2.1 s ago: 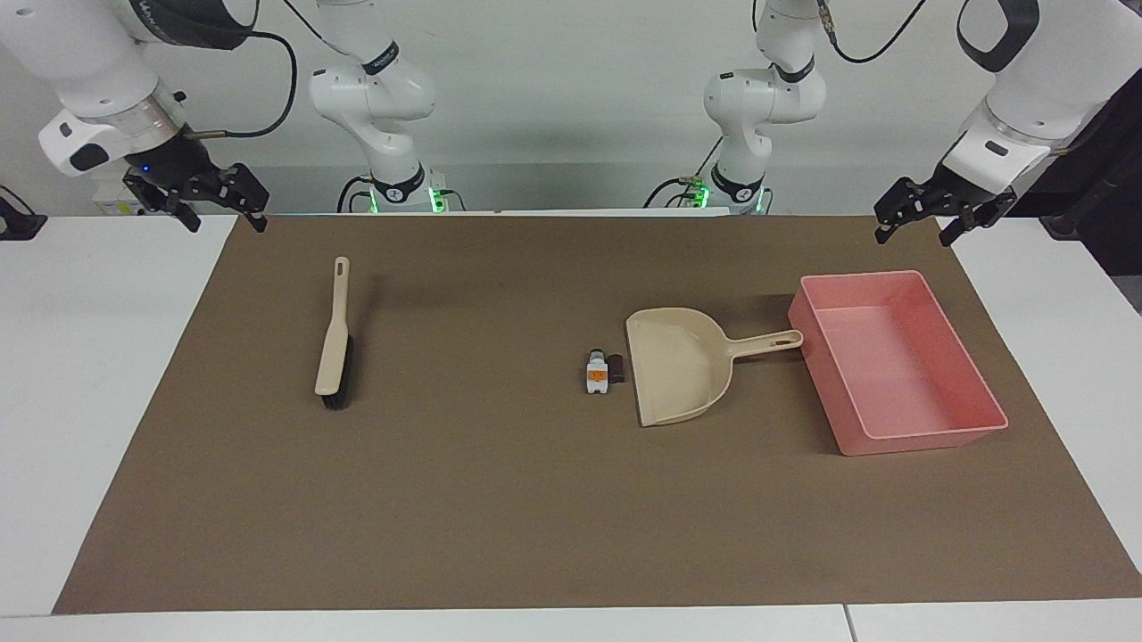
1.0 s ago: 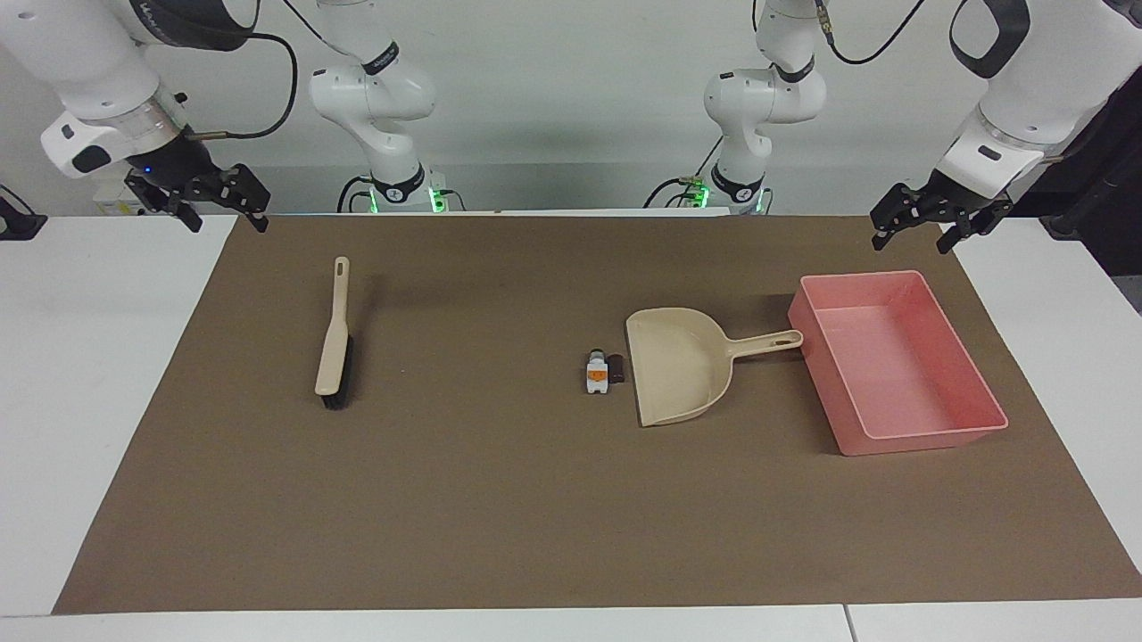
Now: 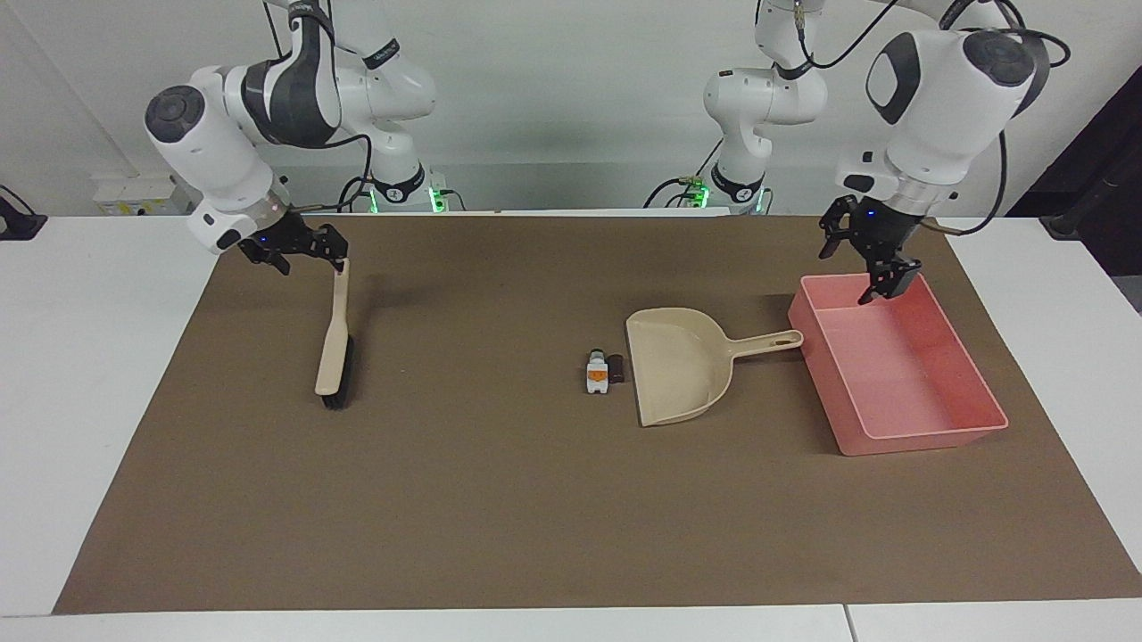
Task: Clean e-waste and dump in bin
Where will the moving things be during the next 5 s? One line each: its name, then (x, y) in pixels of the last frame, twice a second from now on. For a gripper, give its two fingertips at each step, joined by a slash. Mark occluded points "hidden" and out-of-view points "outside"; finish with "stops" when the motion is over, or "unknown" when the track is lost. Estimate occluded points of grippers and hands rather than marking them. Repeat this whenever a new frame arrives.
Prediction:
beige hand brush: (336, 344) (336, 344) (336, 344) (336, 344) (336, 344) (336, 344) (336, 344) (345, 337) (389, 333) (463, 340) (529, 369)
robot's left gripper: (832, 258)/(871, 299) (773, 296)/(794, 338) (737, 327)/(753, 366) (735, 330)/(750, 366) (735, 341)/(746, 366) (736, 349)/(742, 362) (738, 346)/(743, 360) (746, 341)/(751, 354) stops
robot's right gripper: (287, 270)/(338, 268) (315, 296)/(359, 294) (321, 296)/(360, 294) (325, 295)/(358, 293) (325, 295)/(355, 292) (327, 295)/(354, 292) (331, 298)/(349, 296) (339, 290)/(352, 289) (370, 270)/(384, 268) (446, 285)/(460, 283) (516, 314)/(530, 314)

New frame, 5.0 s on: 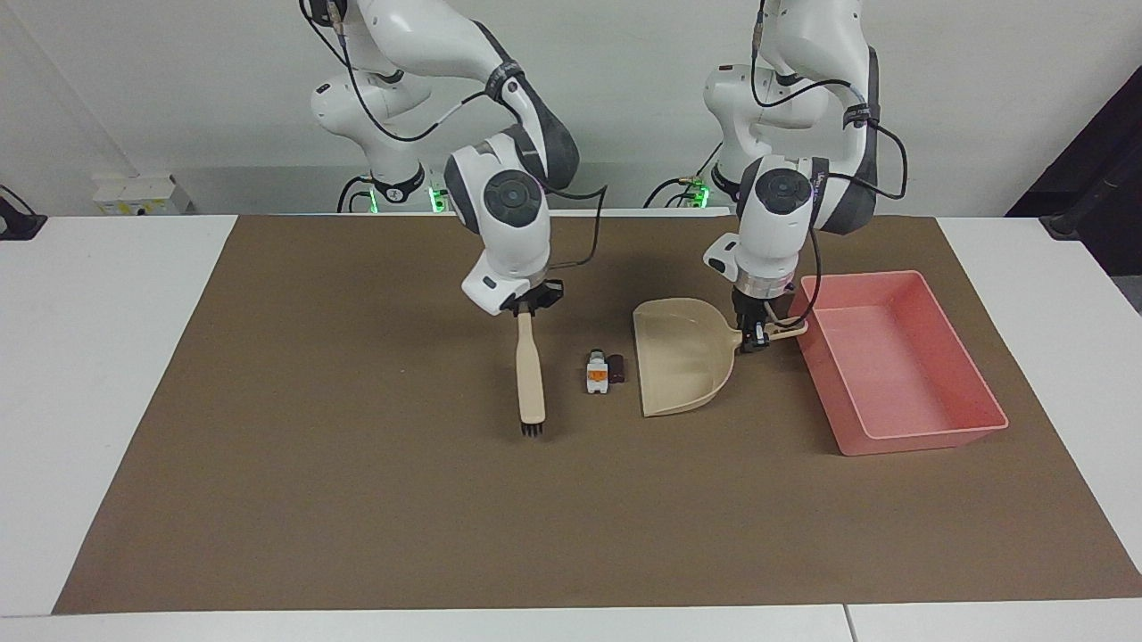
beige hand brush: (528, 369) (551, 372) (559, 357) (571, 349) (576, 345) (586, 344) (604, 340) (626, 330) (640, 322) (617, 322) (563, 327)
small white and orange component: (596, 373) (596, 373) (596, 373) (596, 373) (597, 373) (604, 372) (622, 367) (644, 359) stops
small black component: (616, 367) (616, 367) (616, 367) (616, 367) (616, 367) (621, 367) (640, 366) (665, 365) (675, 364) stops
robot's right gripper: (514, 314)/(528, 313) (534, 316)/(548, 316) (548, 302)/(561, 302) (559, 294)/(571, 294) (563, 292)/(576, 292) (570, 294)/(583, 294) (593, 287)/(606, 287) (614, 280)/(626, 279) (632, 270)/(645, 269) (629, 272)/(642, 271) (568, 272)/(582, 271)

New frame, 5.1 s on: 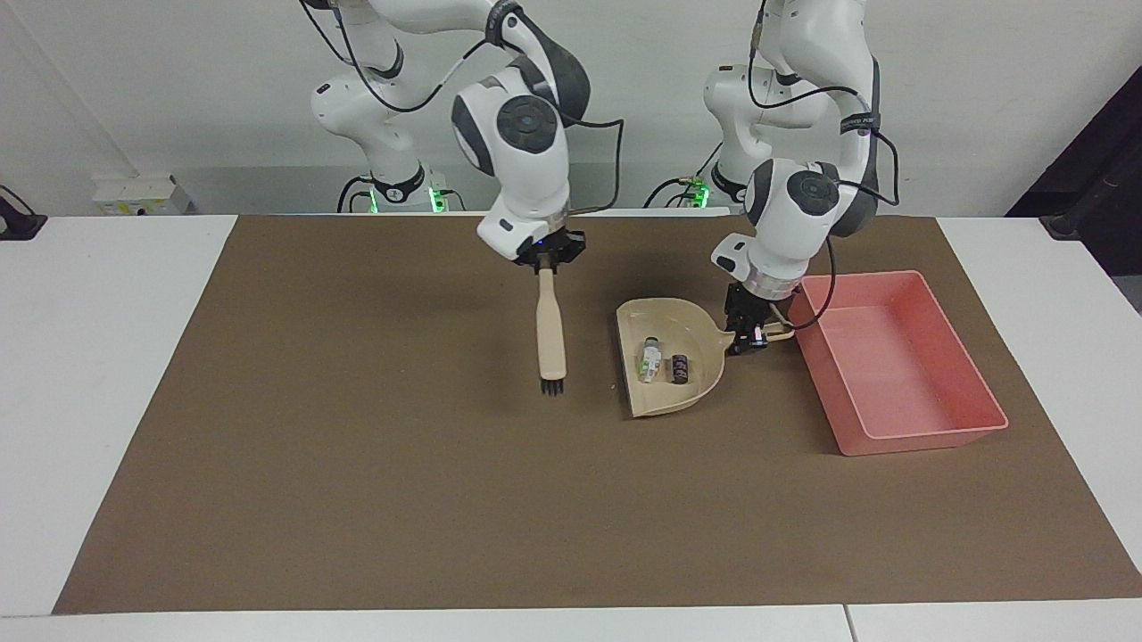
beige hand brush: (550, 328) (394, 332) (329, 338) (303, 343) (309, 345) (317, 341) stops
beige dustpan: (678, 353) (731, 332) (838, 322) (918, 321) (939, 331) (932, 339) (901, 330) (856, 320) (717, 338) (688, 351) (689, 356)
small white and orange component: (649, 360) (704, 337) (814, 331) (895, 332) (891, 357) hidden hidden hidden hidden hidden hidden
small black component: (680, 369) (757, 352) (868, 339) (945, 334) (926, 348) (864, 375) (858, 381) stops
robot's left gripper: (729, 340)/(734, 354) (786, 319)/(793, 334) (895, 301)/(907, 315) (986, 289)/(1000, 302) (1007, 296)/(1020, 310) (994, 305)/(1004, 319) (1013, 284)/(1024, 299) (920, 294)/(929, 309) (770, 321)/(774, 336) (737, 341)/(741, 355) (742, 347)/(745, 361)
robot's right gripper: (532, 272)/(546, 271) (390, 273)/(405, 272) (308, 276)/(321, 275) (305, 295)/(318, 294) (310, 297)/(323, 297) (293, 298)/(331, 296) (264, 295)/(316, 292) (223, 262)/(284, 259) (196, 228)/(261, 226) (202, 255)/(265, 252) (194, 238)/(260, 235)

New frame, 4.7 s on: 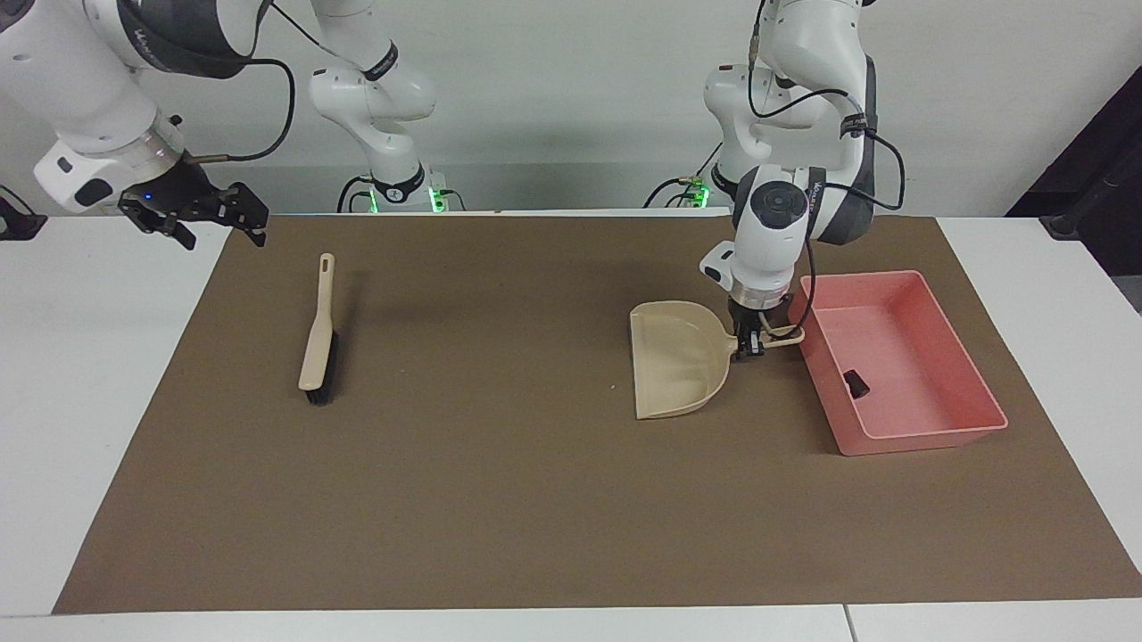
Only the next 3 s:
robot's left gripper: (739, 344)/(742, 358) (743, 348)/(745, 362) (740, 335)/(753, 368) (792, 290)/(836, 318) (841, 288)/(898, 297) (890, 250)/(952, 255) (884, 248)/(941, 249)

